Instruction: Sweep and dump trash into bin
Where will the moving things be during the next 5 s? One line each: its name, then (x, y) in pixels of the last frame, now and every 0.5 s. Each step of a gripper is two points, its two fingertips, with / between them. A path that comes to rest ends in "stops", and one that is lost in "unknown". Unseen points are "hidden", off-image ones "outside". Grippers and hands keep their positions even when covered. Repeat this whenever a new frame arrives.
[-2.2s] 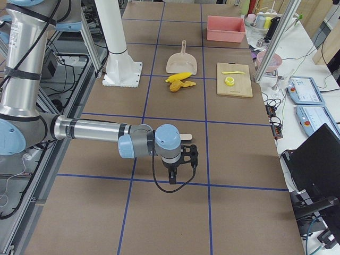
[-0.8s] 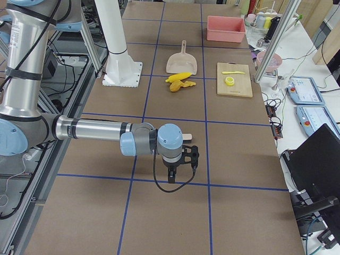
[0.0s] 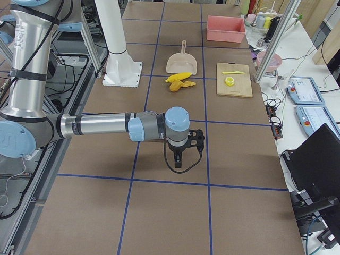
beige hand brush with black bristles: (169, 138) (169, 138) (169, 138) (169, 138) (169, 138) (169, 138) (169, 138) (169, 138) (169, 138) (170, 133) (171, 128)
robot's left gripper: (195, 1)/(190, 5) (201, 16)/(192, 18) (198, 25)/(187, 26) (195, 29)/(184, 30) (196, 30)/(184, 31) (196, 35)/(184, 35) (191, 41)/(180, 41) (189, 47)/(178, 47) (188, 51)/(178, 51) (185, 55)/(175, 54) (186, 55)/(175, 55)
robot's right gripper: (178, 147)/(178, 164) (177, 137)/(179, 154) (178, 126)/(179, 142) (172, 120)/(172, 134) (164, 123)/(162, 137) (158, 124)/(156, 137) (155, 128)/(153, 140) (152, 131)/(151, 142) (150, 132)/(149, 141) (149, 134)/(149, 140) (150, 131)/(150, 134)

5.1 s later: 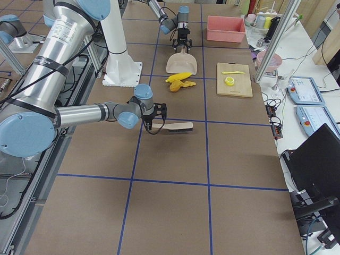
beige hand brush with black bristles: (171, 127) (172, 112) (173, 98) (173, 89) (172, 82) (172, 76) (173, 70) (175, 65) (181, 65) (189, 72) (189, 72)
yellow toy corn cob: (179, 77) (179, 77) (179, 77) (179, 76) (178, 73) (178, 70) (179, 65) (180, 61) stops
brown toy potato: (175, 87) (175, 87) (175, 87) (175, 85) (174, 81) (174, 76) (174, 71) (174, 68) stops
tan toy ginger root: (186, 84) (186, 84) (186, 84) (187, 82) (188, 79) (189, 76) (191, 72) (191, 70) (191, 69) stops
robot's right gripper: (151, 126)/(151, 130) (153, 110)/(152, 113) (153, 95)/(152, 99) (154, 87)/(153, 90) (153, 79)/(153, 82) (154, 73)/(154, 76) (156, 67)/(155, 70) (157, 62)/(157, 65) (161, 59)/(161, 62) (171, 69)/(171, 71) (171, 75)/(171, 78)

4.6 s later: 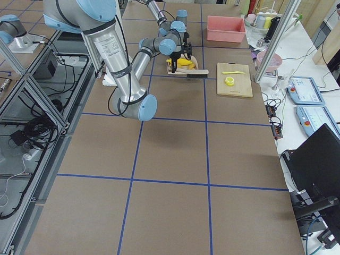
beige hand brush with black bristles: (191, 73) (188, 71) (186, 70) (184, 69) (194, 81) (198, 104) (195, 136) (186, 147) (180, 150) (179, 152) (177, 155)
beige dustpan: (183, 62) (183, 62) (183, 62) (183, 62) (183, 62) (183, 62) (184, 62) (185, 60) (195, 55) (207, 47) (219, 39)
yellow toy corn cob: (180, 62) (180, 62) (180, 62) (180, 62) (180, 62) (180, 62) (180, 62) (181, 60) (191, 55) (203, 47) (215, 39)
brown toy potato: (175, 67) (175, 67) (175, 67) (175, 67) (175, 67) (175, 67) (176, 67) (177, 65) (188, 61) (203, 52) (218, 43)
tan toy ginger root: (190, 67) (190, 67) (190, 66) (190, 66) hidden hidden (191, 67) (192, 64) (202, 57) (213, 48) (224, 39)
robot's left gripper: (186, 58)/(176, 58) (186, 58)/(176, 58) (186, 58)/(176, 58) (186, 58)/(176, 58) (186, 58)/(176, 58) (184, 59)/(178, 59) (183, 59)/(179, 60) (183, 58)/(179, 58) (194, 52)/(191, 53) (202, 46)/(198, 48) (208, 40)/(206, 42)
robot's right gripper: (172, 71)/(172, 73) (170, 75)/(170, 77) (166, 68)/(166, 71) (166, 65)/(166, 68) (178, 75)/(178, 78) (184, 101)/(184, 104) (174, 133)/(174, 137) (162, 145)/(162, 149) (157, 147)/(157, 151) (156, 149)/(156, 154) (155, 150)/(155, 155)

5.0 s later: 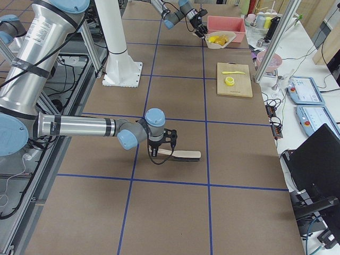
beige dustpan: (219, 39) (223, 29) (227, 19) (226, 16) (223, 16) (224, 14) (228, 9) (228, 10) (224, 15) (215, 24) (198, 41)
yellow toy corn cob: (215, 39) (221, 27) (228, 14) hidden hidden hidden hidden hidden hidden hidden hidden
brown toy potato: (218, 43) hidden hidden hidden hidden hidden (214, 27) (214, 27) hidden hidden (214, 27)
tan toy ginger root: (224, 39) (228, 27) (233, 14) hidden hidden hidden hidden hidden hidden hidden hidden
robot's left gripper: (208, 40)/(206, 42) (217, 29)/(216, 31) (216, 23)/(216, 23) (214, 22)/(216, 20) (215, 19)/(218, 16) (215, 18)/(218, 15) (215, 17)/(218, 14) (215, 18)/(215, 18) (214, 19)/(212, 21) (211, 22)/(208, 24) (196, 38)/(192, 39)
robot's right gripper: (155, 150)/(155, 155) (156, 150)/(155, 155) (157, 145)/(156, 158) (165, 144)/(163, 160) (169, 157)/(168, 175) (164, 169)/(164, 188) (165, 171)/(165, 190) (167, 171)/(167, 190) (168, 171)/(169, 190) (166, 174)/(166, 193) (168, 170)/(169, 189)

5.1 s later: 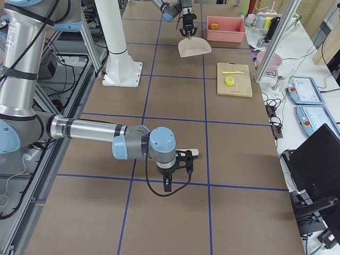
beige dustpan: (193, 46) (189, 50) (185, 55) (182, 59) (183, 60) stops
robot's left gripper: (191, 43)/(187, 44) (183, 53)/(179, 53) (184, 54)/(180, 54) (184, 54)/(180, 54) (184, 54)/(180, 54) stops
robot's right gripper: (169, 169)/(169, 188) (169, 169)/(169, 187) (169, 165)/(170, 184) (169, 165)/(169, 184) (168, 166)/(169, 185) (167, 167)/(167, 186) (168, 171)/(168, 190) (169, 175)/(170, 195) (169, 178)/(170, 197) (170, 177)/(171, 196) (175, 172)/(177, 191)

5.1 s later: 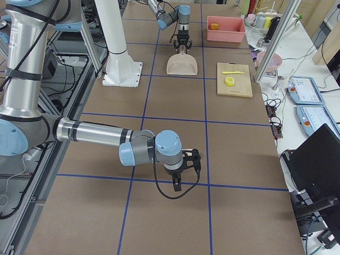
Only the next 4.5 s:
robot's left gripper: (185, 56)/(178, 55) (188, 50)/(177, 50) (200, 39)/(190, 41) (208, 26)/(200, 32) (206, 11)/(201, 18) outside/(195, 2) outside/(190, 0) outside/(189, 0) outside/(187, 1) outside/(185, 1)
robot's right gripper: (177, 168)/(179, 187) (186, 150)/(185, 167) (186, 150)/(184, 168) (185, 149)/(185, 166) (187, 146)/(187, 162) (186, 144)/(187, 161) stops

